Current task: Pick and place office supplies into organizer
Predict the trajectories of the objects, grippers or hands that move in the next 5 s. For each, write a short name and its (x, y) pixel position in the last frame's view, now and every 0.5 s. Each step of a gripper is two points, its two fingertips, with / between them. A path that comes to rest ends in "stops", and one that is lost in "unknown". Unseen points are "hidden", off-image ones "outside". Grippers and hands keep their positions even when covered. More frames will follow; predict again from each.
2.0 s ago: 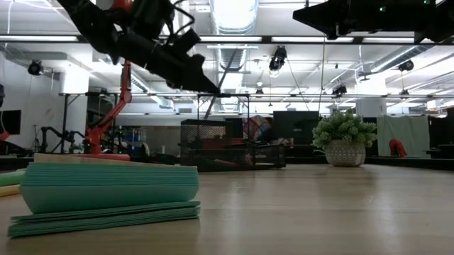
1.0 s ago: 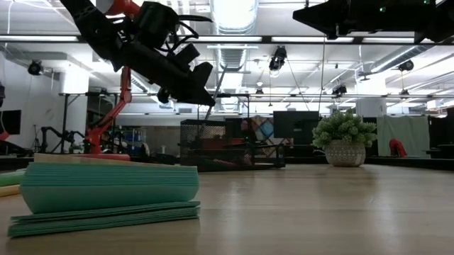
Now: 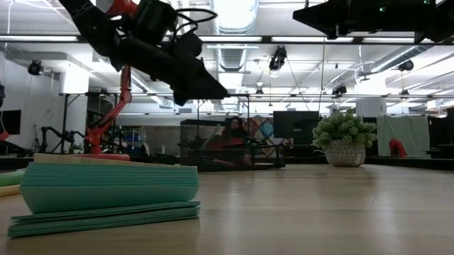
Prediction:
green sticky note pad: (108, 193) (108, 193) (108, 193) (108, 193) (108, 193) (108, 193) (108, 193) (108, 193) (107, 193) (109, 192) (116, 185)
robot's left gripper: (222, 90)/(224, 87) (192, 65)/(189, 58) (153, 15)/(144, 3) outside (147, 43)/(128, 3) (84, 128)/(53, 107) (95, 117)/(69, 85) (79, 157)/(48, 142) (80, 176)/(53, 172) (79, 186)/(55, 187) (86, 185)/(86, 185)
robot's right gripper: (292, 16)/(292, 16) (292, 16)/(292, 16) (292, 17)/(292, 17) (291, 19)/(291, 19) (291, 19)/(291, 19) (291, 25)/(291, 25) (291, 26)/(291, 26) stops

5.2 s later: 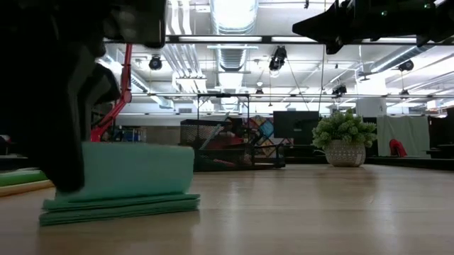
green sticky note pad: (119, 182) (168, 114) (205, 74) (219, 59) (226, 51) (235, 39) (234, 33) (234, 36) (245, 62) (256, 96) (256, 118)
robot's left gripper: (87, 168)/(87, 168) (141, 83)/(141, 83) (182, 61)/(182, 61) (204, 39)/(204, 39) (206, 35)/(206, 35) (218, 20)/(218, 20) (226, 10)/(226, 10) (226, 10)/(226, 10) (209, 1)/(211, 2) (162, 8)/(162, 6) (142, 17)/(141, 14)
robot's right gripper: (291, 29)/(291, 29) (305, 3)/(303, 4) (301, 2)/(285, 4) (249, 22)/(241, 20) (243, 31)/(237, 27) (245, 40)/(241, 36) (246, 44)/(245, 42) (246, 44)/(246, 44) (253, 53)/(253, 53) (263, 100)/(263, 100) (270, 117)/(270, 117)

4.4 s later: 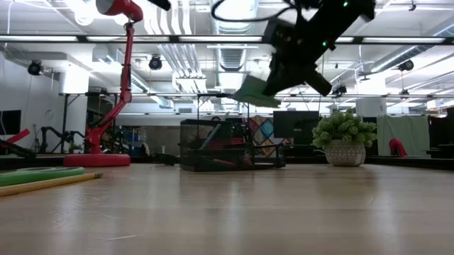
green sticky note pad: (256, 92) (256, 114) (257, 135) (258, 148) (260, 155) stops
robot's left gripper: (168, 7)/(169, 5) (143, 14)/(143, 11) (140, 18)/(140, 16) (140, 20)/(139, 18) (140, 20)/(139, 19) (140, 22)/(140, 21) (138, 27)/(138, 23) (126, 50)/(130, 34) (109, 104)/(133, 86) (49, 123)/(78, 119) (26, 148)/(54, 148)
robot's right gripper: (263, 94)/(263, 94) (270, 115)/(270, 115) (262, 137)/(262, 137) (260, 148)/(260, 148) (260, 142)/(257, 138) (237, 106)/(238, 104) (252, 59)/(251, 61) (276, 22)/(276, 24) (274, 15)/(274, 17) stops

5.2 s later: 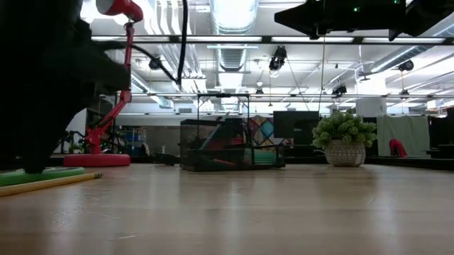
yellow pencil: (43, 184) (43, 184) (43, 184) (46, 184) (55, 183) (80, 151) (105, 118) (155, 89) (221, 62) (216, 78) (210, 93)
robot's left gripper: (13, 159)/(41, 161) (26, 173)/(56, 174) (21, 195)/(52, 195) (32, 198)/(44, 198) (32, 197)/(33, 197) (39, 176)/(39, 176) (73, 135)/(73, 135) (180, 75)/(180, 75) (216, 61)/(216, 61) (214, 75)/(214, 75) (207, 93)/(207, 93)

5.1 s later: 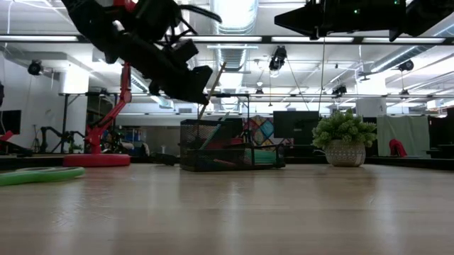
yellow pencil: (209, 96) (208, 136) stops
green-handled scissors: (30, 176) (30, 176) (30, 176) (30, 176) (30, 176) (29, 176) (27, 176) (31, 169) (35, 160) (83, 128) (161, 81)
robot's left gripper: (205, 97)/(205, 97) (201, 103)/(203, 103) (210, 100)/(215, 99) (169, 106)/(172, 102) (69, 145)/(73, 143) (43, 160)/(45, 160) (38, 175)/(38, 177) (32, 182)/(32, 182) (50, 168)/(50, 169) (97, 135)/(97, 134) (167, 65)/(167, 65)

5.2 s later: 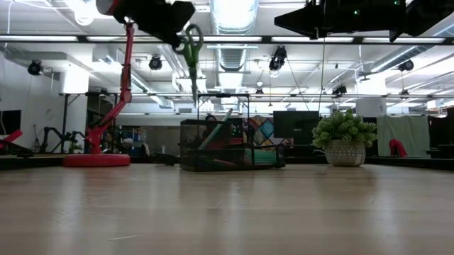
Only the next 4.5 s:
green-handled scissors: (192, 62) (195, 75) (197, 98) (201, 114) (202, 120) (204, 127) (215, 128) stops
robot's left gripper: (173, 44)/(173, 44) (177, 45)/(177, 45) (180, 60)/(180, 60) (186, 85)/(186, 85) (184, 85)/(191, 91) (184, 82)/(195, 89) (188, 81)/(199, 88) (205, 85)/(209, 87) (207, 36)/(207, 35) (138, 23)/(138, 23)
robot's right gripper: (274, 22)/(274, 23) (274, 22)/(274, 23) (274, 22)/(274, 23) (274, 22)/(274, 23) (273, 22)/(274, 23) (273, 22)/(274, 23) (273, 22)/(274, 23) (274, 23)/(274, 24) (279, 22)/(279, 24) (312, 18)/(311, 19)

